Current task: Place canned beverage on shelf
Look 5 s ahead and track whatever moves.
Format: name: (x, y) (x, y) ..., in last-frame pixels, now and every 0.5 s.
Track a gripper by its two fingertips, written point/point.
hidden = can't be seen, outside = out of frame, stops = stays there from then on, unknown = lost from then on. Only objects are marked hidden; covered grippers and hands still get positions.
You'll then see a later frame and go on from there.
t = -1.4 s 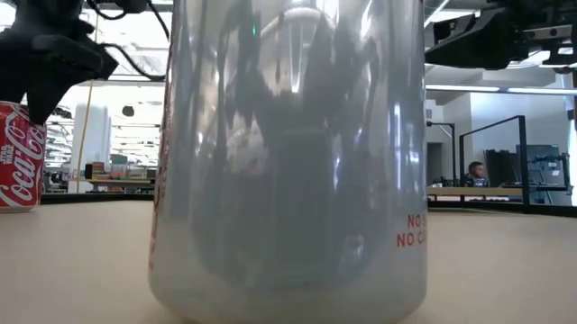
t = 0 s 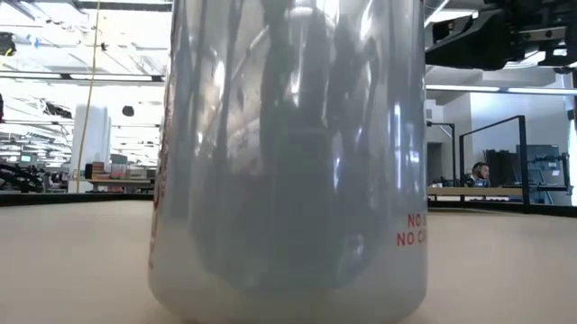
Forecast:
robot's left gripper: (225, 108)/(249, 81) (353, 119)/(375, 101) (339, 154)/(363, 140) (344, 134)/(372, 111) (277, 66)/(286, 62) (196, 27)/(198, 27) (215, 92)/(209, 66) (217, 101)/(207, 75) (218, 98)/(205, 72) (216, 102)/(202, 76) (216, 102)/(203, 76)
robot's right gripper: (412, 79)/(411, 78) (429, 72)/(428, 72) (436, 74)/(435, 74) (436, 74)/(435, 74) (422, 70)/(420, 70) (399, 51)/(397, 52) (364, 46)/(359, 52) (360, 95)/(349, 104) (357, 107)/(347, 117) (362, 141)/(346, 144) (355, 138)/(340, 141)

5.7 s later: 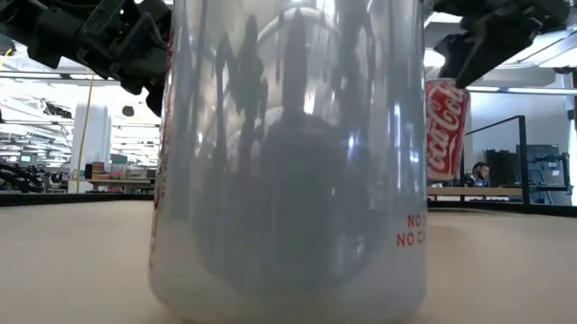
red Coca-Cola can: (441, 130) (433, 132) (428, 148) (425, 156) (427, 155) (427, 155) (427, 155) (424, 155) (417, 155) stops
robot's right gripper: (444, 105)/(425, 110) (441, 118)/(432, 116) (424, 132)/(419, 132) (423, 141)/(418, 142) (424, 136)/(420, 134) (442, 128)/(437, 128) (443, 146)/(443, 146) (434, 144)/(434, 144) (436, 161)/(436, 161) (412, 127)/(412, 127) (402, 136)/(402, 136)

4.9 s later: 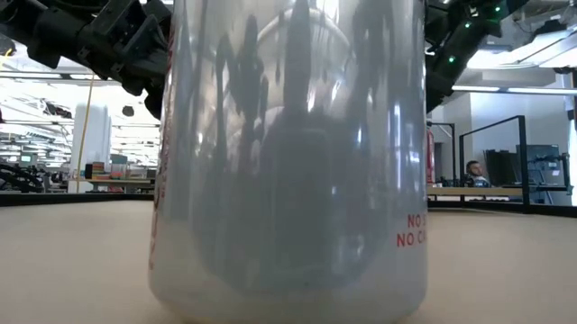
robot's right gripper: (401, 136)/(401, 136) (413, 139)/(413, 139) (416, 128)/(416, 128) (430, 135)/(430, 135) (427, 148)/(427, 148) (443, 156)/(443, 156) (418, 140)/(418, 140) (436, 148)/(436, 148) (415, 134)/(415, 134) (431, 144)/(431, 144) (426, 123)/(426, 123)

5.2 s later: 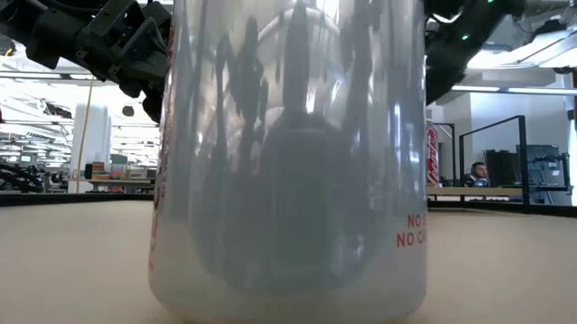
red Coca-Cola can: (422, 155) (424, 155) (425, 155) (427, 155) (435, 155) (435, 155) (432, 155) stops
robot's left gripper: (212, 111)/(202, 82) (212, 112)/(202, 83) (212, 112)/(202, 83) (212, 112)/(202, 83) (212, 112)/(202, 83) (212, 113)/(201, 84) (212, 111)/(202, 83) (212, 112)/(202, 83) (210, 113)/(201, 80) (220, 28)/outside outside
robot's right gripper: (406, 126)/(406, 126) (396, 140)/(396, 140) (401, 134)/(401, 134) (403, 140)/(404, 140) (418, 134)/(418, 134) (459, 133)/(459, 133) (447, 150)/(447, 150) (440, 157)/(440, 157) (436, 118)/(437, 118) (420, 67)/(420, 67) (425, 32)/(424, 32)

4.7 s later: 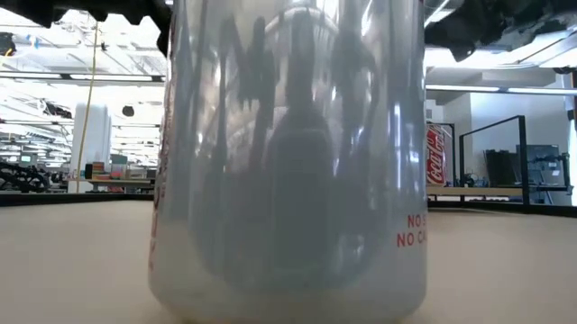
silver Diet Coke can: (292, 140) (292, 140) (292, 140) (292, 140) (292, 140) (292, 140) (305, 136) (322, 132) (353, 137) (372, 147) (362, 154)
robot's left gripper: (235, 21)/outside outside outside outside outside outside (362, 39)/outside (357, 12)/outside (410, 49)/(387, 1) (369, 120)/(363, 102) (369, 121)/(365, 102)
robot's right gripper: (409, 57)/(409, 58) (418, 30)/(418, 30) (406, 49)/(405, 49) (410, 66)/(409, 66) (422, 59)/(421, 59) (423, 63)/(422, 63) stops

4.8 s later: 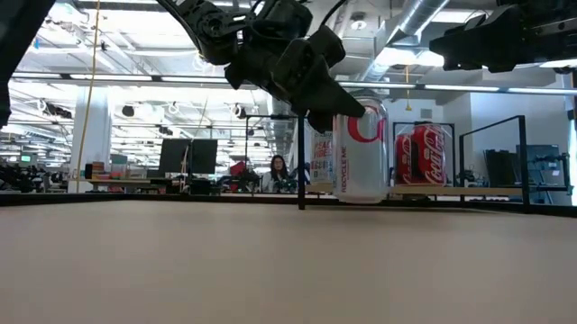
silver Diet Coke can: (362, 150) (364, 160) (365, 167) stops
robot's left gripper: (365, 122)/(360, 104) (368, 117)/(366, 98) (270, 78)/(268, 65) (224, 56)/(216, 34) (207, 65)/(202, 53) (212, 63)/(207, 54) (212, 70)/(206, 61) stops
robot's right gripper: (422, 65)/(421, 65) (422, 65)/(421, 66) (422, 63)/(419, 64) (378, 42)/(377, 44) (351, 74)/(349, 82) (361, 104)/(347, 109) (354, 99)/(338, 107) (345, 100)/(332, 104) (346, 99)/(336, 104) (341, 103)/(332, 101) (352, 96)/(335, 107)

